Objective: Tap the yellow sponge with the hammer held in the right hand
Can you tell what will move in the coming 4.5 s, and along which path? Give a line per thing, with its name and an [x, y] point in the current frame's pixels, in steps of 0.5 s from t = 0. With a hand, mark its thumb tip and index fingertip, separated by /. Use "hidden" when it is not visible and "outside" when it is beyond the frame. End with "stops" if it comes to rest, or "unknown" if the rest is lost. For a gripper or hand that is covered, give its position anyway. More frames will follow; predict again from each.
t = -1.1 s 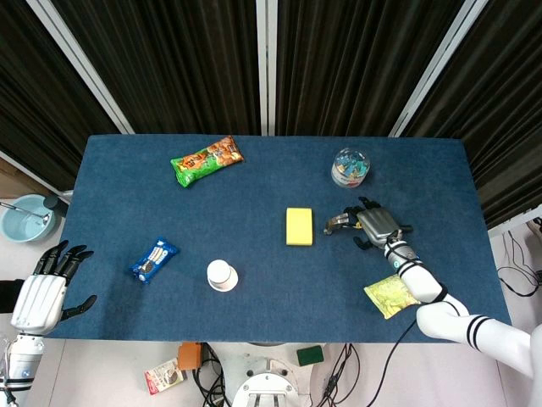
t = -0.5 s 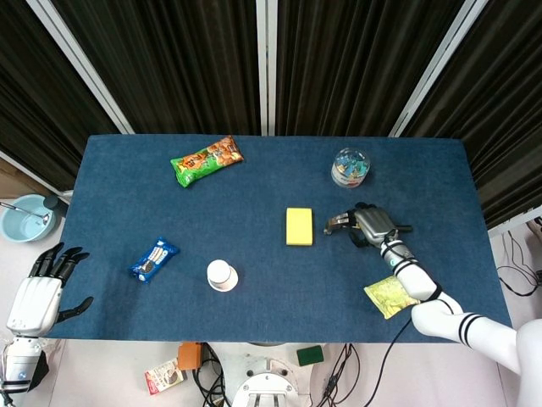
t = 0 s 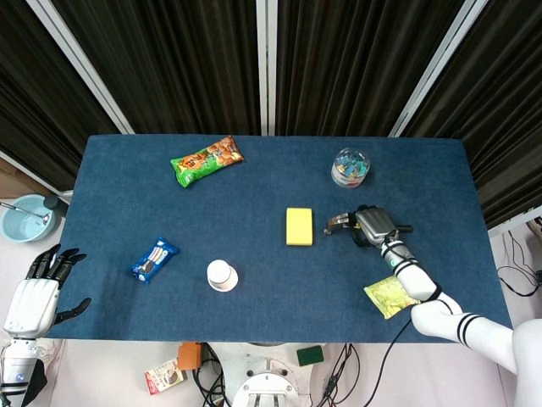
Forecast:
claw hammer with black handle: [366, 226] [366, 220] [364, 220] [355, 221] [340, 220] [337, 219] [337, 223] [361, 202] [346, 202] [340, 210]
right robot hand: [353, 231]/[350, 218] [353, 229]/[350, 222] [349, 228]/[346, 221] [337, 227]/[334, 220] [322, 226]/[319, 220] [319, 224]/[316, 217] [322, 228]/[318, 222] [342, 205]/[341, 198] [330, 204]/[329, 192] [334, 218]/[332, 177]

